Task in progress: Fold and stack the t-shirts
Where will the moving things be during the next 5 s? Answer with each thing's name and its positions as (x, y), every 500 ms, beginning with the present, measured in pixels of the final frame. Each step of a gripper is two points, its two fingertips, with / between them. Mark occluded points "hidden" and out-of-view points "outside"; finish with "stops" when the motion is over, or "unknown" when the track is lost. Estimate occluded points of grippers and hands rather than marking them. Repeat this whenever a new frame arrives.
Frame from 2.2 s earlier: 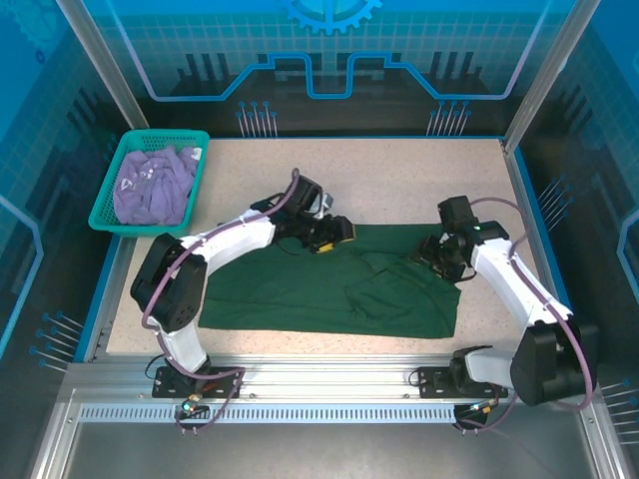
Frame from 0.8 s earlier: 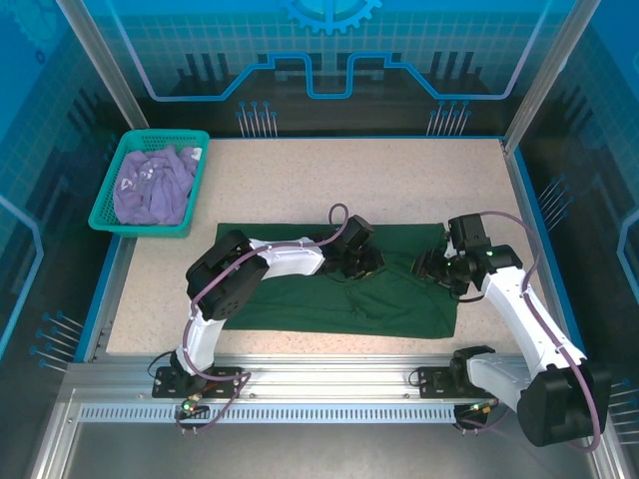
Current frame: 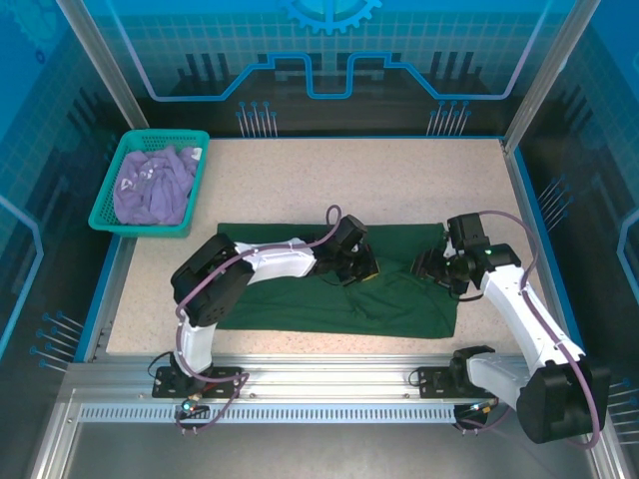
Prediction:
dark green t-shirt: (330, 278) (330, 278) (330, 278) (330, 278) (330, 278) (330, 278) (330, 278) (330, 278) (327, 268) (323, 257) (318, 246)
robot's left gripper: (375, 274)/(375, 274) (366, 278)/(367, 278) (357, 283)/(359, 282) (310, 246)/(326, 242) (259, 225)/(265, 224) (239, 222)/(247, 220) (245, 206)/(256, 202) (238, 247)/(252, 243) (235, 239)/(253, 232) (236, 251)/(256, 245) (238, 253)/(256, 248)
robot's right gripper: (418, 270)/(439, 281) (417, 273)/(438, 284) (416, 272)/(436, 284) (418, 241)/(437, 254) (414, 221)/(426, 229) (433, 225)/(446, 235) (415, 211)/(429, 221) (408, 247)/(422, 255) (398, 209)/(412, 218) (354, 174)/(372, 185) (401, 199)/(417, 210)

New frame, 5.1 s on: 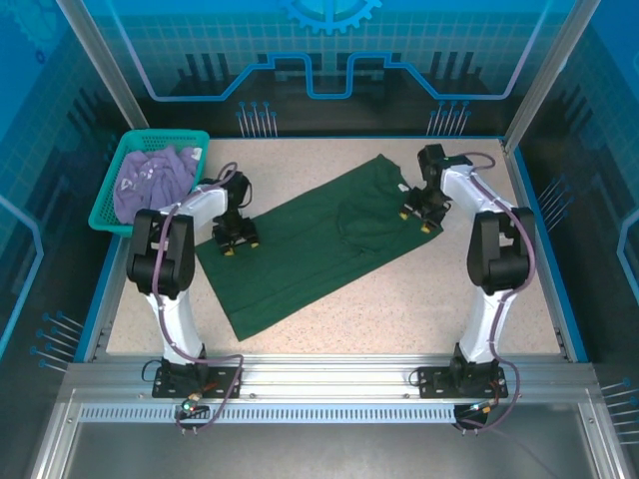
dark green t-shirt: (318, 243) (326, 243) (335, 243) (337, 244) (343, 248) (350, 254) (356, 258) (356, 258) (352, 254) (342, 245) (342, 245)
robot's left gripper: (233, 253)/(252, 247) (234, 257)/(251, 250) (265, 279)/(283, 272) (267, 251)/(283, 244) (264, 281)/(279, 273) (283, 303)/(297, 293) (289, 279)/(310, 266) (330, 210)/(344, 205) (303, 210)/(318, 203) (282, 197)/(302, 186) (318, 173)/(333, 166)
robot's right gripper: (406, 217)/(421, 227) (412, 223)/(427, 232) (417, 187)/(434, 199) (370, 217)/(388, 226) (340, 310)/(358, 313) (373, 305)/(394, 313) (402, 261)/(423, 277) (394, 194)/(409, 203) (363, 185)/(379, 192) (345, 168)/(363, 180) (382, 156)/(402, 168)

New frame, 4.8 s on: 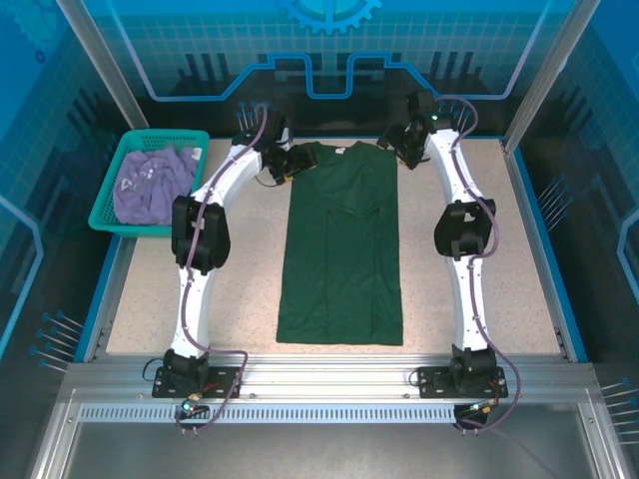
dark green t-shirt: (342, 245) (342, 245) (342, 245) (342, 245) (342, 245) (342, 245) (342, 245) (342, 245) (342, 254) (345, 224) (345, 216)
robot's left gripper: (295, 178)/(314, 167) (350, 201)/(362, 194) (342, 191)/(364, 179) (289, 296)/(305, 291) (274, 331)/(289, 325) (274, 333)/(287, 329) (275, 336)/(284, 333) (281, 335)/(281, 335) (279, 341)/(280, 341) (295, 255)/(295, 255) (291, 219)/(291, 219)
robot's right gripper: (380, 148)/(398, 162) (397, 222)/(418, 231) (402, 291)/(424, 301) (397, 339)/(413, 346) (393, 336)/(409, 343) (393, 335)/(404, 339) (396, 334)/(398, 335) (398, 332)/(398, 333) (400, 344)/(401, 344) (405, 261)/(405, 261) (399, 229)/(399, 229)

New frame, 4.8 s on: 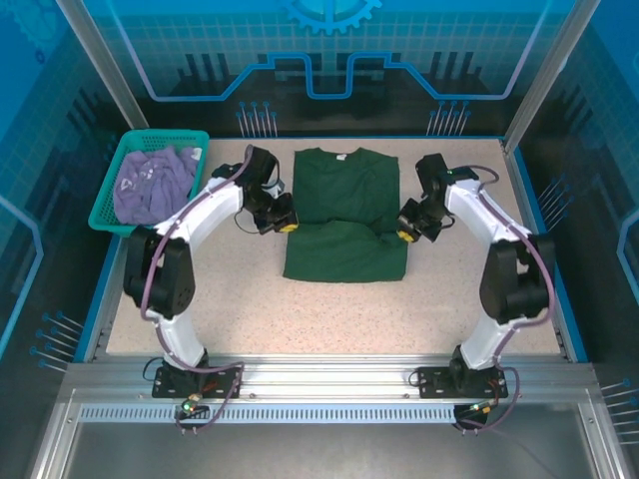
dark green t-shirt: (345, 217) (344, 215) (344, 215) (344, 215) (341, 226) (344, 236) (346, 246) stops
robot's left gripper: (294, 228)/(295, 227) (293, 215)/(293, 215) (271, 210)/(290, 200) (314, 245)/(319, 243) (296, 283)/(301, 281) (264, 315)/(269, 312) (312, 273)/(313, 273) (340, 266)/(341, 266) (331, 249)/(335, 249) (344, 249)/(347, 249) (333, 257)/(336, 257)
robot's right gripper: (403, 237)/(403, 237) (394, 223)/(395, 223) (407, 213)/(419, 228) (384, 264)/(384, 265) (369, 286)/(370, 287) (382, 309)/(390, 313) (397, 277)/(397, 277) (401, 269)/(402, 270) (395, 239)/(397, 240) (379, 249)/(381, 250) (371, 251)/(373, 252)

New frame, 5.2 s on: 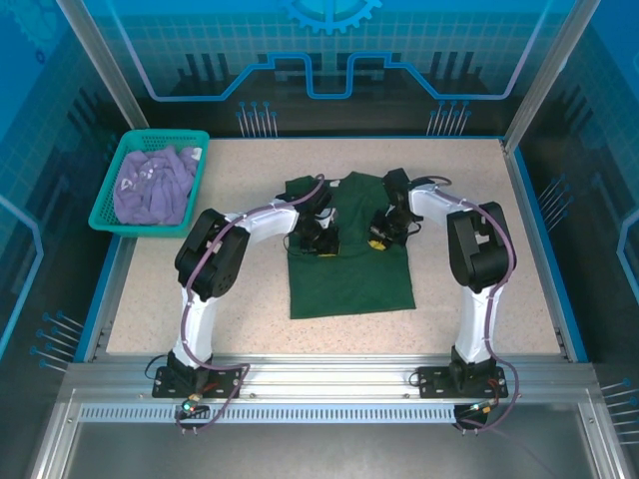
robot's left gripper: (331, 254)/(334, 254) (322, 238)/(331, 237) (295, 278)/(305, 276) (307, 271)/(320, 269) (298, 306)/(310, 305) (268, 317)/(285, 315) (273, 318)/(291, 308) (282, 328)/(294, 316) (285, 331)/(294, 321) (289, 328)/(295, 322) (289, 321)/(290, 321)
robot's right gripper: (373, 246)/(375, 247) (382, 234)/(386, 237) (396, 253)/(402, 257) (387, 277)/(396, 283) (403, 308)/(412, 315) (398, 311)/(408, 318) (396, 304)/(414, 316) (403, 302)/(414, 310) (403, 308)/(412, 314) (406, 309)/(412, 313) (406, 304)/(407, 305)

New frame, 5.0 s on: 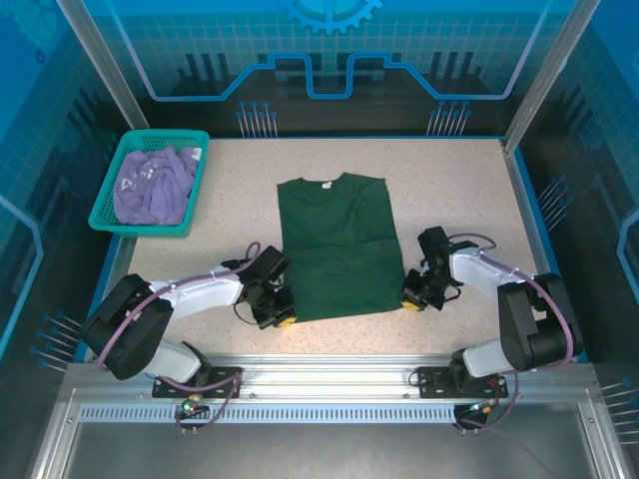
dark green t-shirt: (340, 249) (335, 263) (334, 270) (335, 251) (336, 238) (336, 235) (334, 240) (333, 259) (337, 270) (344, 265) (352, 261)
robot's left gripper: (290, 321)/(291, 321) (272, 329)/(273, 329) (265, 340)/(266, 340) (274, 265)/(274, 265) (274, 208)/(275, 207) (268, 168)/(284, 152) (308, 254)/(319, 248) (280, 296)/(294, 291) (299, 236)/(307, 233) (281, 234)/(292, 229) (329, 234)/(343, 229)
robot's right gripper: (406, 304)/(407, 305) (399, 330)/(400, 330) (403, 344)/(404, 344) (403, 267)/(404, 268) (388, 197)/(389, 197) (392, 181)/(403, 190) (371, 254)/(375, 256) (366, 297)/(374, 303) (362, 244)/(368, 248) (380, 237)/(390, 247) (385, 220)/(393, 228)

